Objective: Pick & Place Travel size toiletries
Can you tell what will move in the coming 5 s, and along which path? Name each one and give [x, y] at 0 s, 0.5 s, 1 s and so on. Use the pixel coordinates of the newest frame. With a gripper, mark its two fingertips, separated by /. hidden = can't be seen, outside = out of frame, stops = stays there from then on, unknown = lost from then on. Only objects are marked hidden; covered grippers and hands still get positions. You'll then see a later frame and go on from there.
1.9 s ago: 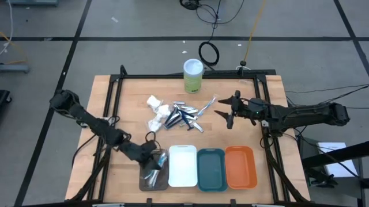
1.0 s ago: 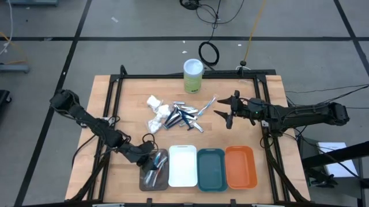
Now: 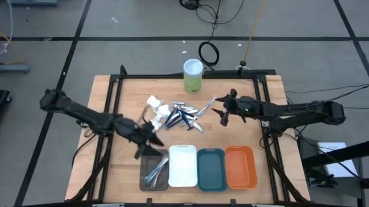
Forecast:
wrapped blue toothbrush: [206, 106] [206, 106] [208, 108] [218, 116] [219, 117] [214, 114] [201, 112] [198, 119] [198, 119] [198, 119] [194, 119]
robot's left gripper: [165, 146]/[162, 154] [159, 107]/[162, 118] [162, 107]/[165, 118] [162, 108]/[165, 118] [162, 108]/[166, 118] [162, 108]/[166, 118] [169, 106]/[173, 116] [182, 105]/[186, 115] [198, 111]/[200, 123] [201, 111]/[204, 121] [202, 117]/[202, 118]
robot's right gripper: [211, 108]/[214, 100] [208, 106]/[210, 99] [214, 112]/[215, 105] [222, 120]/[221, 113] [220, 119]/[220, 118] [216, 113]/[216, 113] [199, 112]/[199, 112] [197, 120]/[197, 120] stops

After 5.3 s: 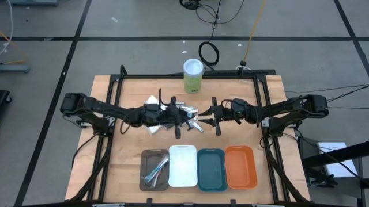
wrapped blue toothbrush: [191, 118] [166, 147] [155, 164] [154, 166] [153, 172] stops
robot's left gripper: [195, 115]/[195, 116] [167, 156]/[167, 157] [160, 161]/[160, 162] [159, 159]/[161, 164] [156, 173]/[157, 179] [145, 160]/[151, 165] [161, 137]/[164, 145] [151, 101]/[158, 105] [151, 103]/[158, 106] [153, 105]/[157, 107] [156, 102]/[156, 102]
robot's right gripper: [198, 119]/[198, 115] [211, 107]/[214, 99] [214, 105]/[217, 98] stops

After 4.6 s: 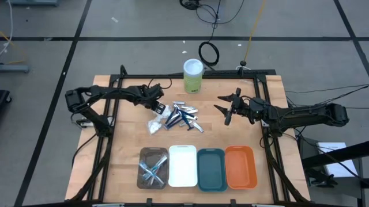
bag of cotton balls: hidden [156, 101] [166, 120] [172, 152] [178, 154] [179, 153] [179, 153] [180, 152] [180, 155] stops
robot's left gripper: [154, 105]/[156, 106] [157, 103]/[157, 103] [168, 122]/[168, 122] [172, 153]/[172, 153] [178, 155]/[177, 156] [178, 153]/[178, 154] [178, 154]/[178, 155] [180, 152]/[180, 154] [179, 153]/[177, 161] [159, 124]/[161, 129] [153, 121]/[158, 126]

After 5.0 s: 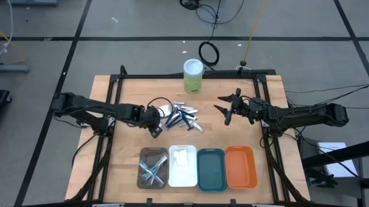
bag of cotton balls: [154, 125] [154, 125] [154, 125] [161, 128] [167, 131] [174, 144] [181, 171] [184, 177] stops
robot's left gripper: [153, 121]/[158, 126] [153, 121]/[157, 125] [153, 123]/[155, 125] [156, 122]/[156, 122] [163, 123]/[163, 123] [177, 144]/[177, 144] [183, 172]/[183, 172] [183, 165]/[182, 169] [165, 117]/[167, 122] [150, 107]/[155, 113] [159, 102]/[163, 108]

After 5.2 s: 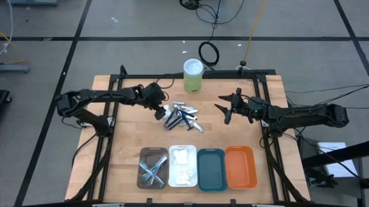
bag of cotton balls: [163, 112] [164, 111] [164, 111] [161, 108] hidden hidden hidden [182, 163] [182, 164] stops
robot's left gripper: [162, 104]/[166, 110] [162, 109]/[165, 115] [161, 111]/[163, 114] [156, 109]/[156, 109] [154, 103]/[154, 104] [157, 114]/[157, 114] [179, 142]/[179, 143] [179, 164]/[179, 165] [179, 162]/[179, 169] [179, 150]/[179, 159] [169, 116]/[172, 125]

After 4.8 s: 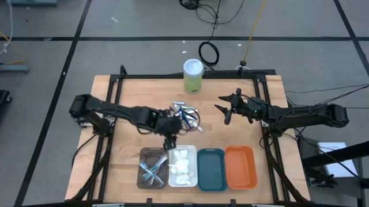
dark blue razor: [165, 114] [165, 114] [165, 114] [165, 114] [165, 114] [166, 113] [176, 109] [187, 109] [190, 111] stops
robot's left gripper: [175, 127]/[177, 137] [162, 107]/[167, 114] [161, 109]/[166, 115] [161, 113]/[166, 119] [159, 116]/[164, 122] [159, 119]/[160, 120] [167, 111]/[168, 111] [186, 112]/[187, 112] [190, 116]/[190, 117] [190, 117]/[190, 118] [188, 120]/[189, 126]
robot's right gripper: [215, 104]/[218, 98] [214, 104]/[217, 97] [213, 103]/[216, 97] [212, 103]/[215, 97] [212, 103]/[215, 97] [212, 103]/[215, 97] [210, 105]/[212, 98] [197, 112]/[197, 105] [189, 117]/[189, 110] [189, 113]/[189, 113] [190, 112]/[190, 112]

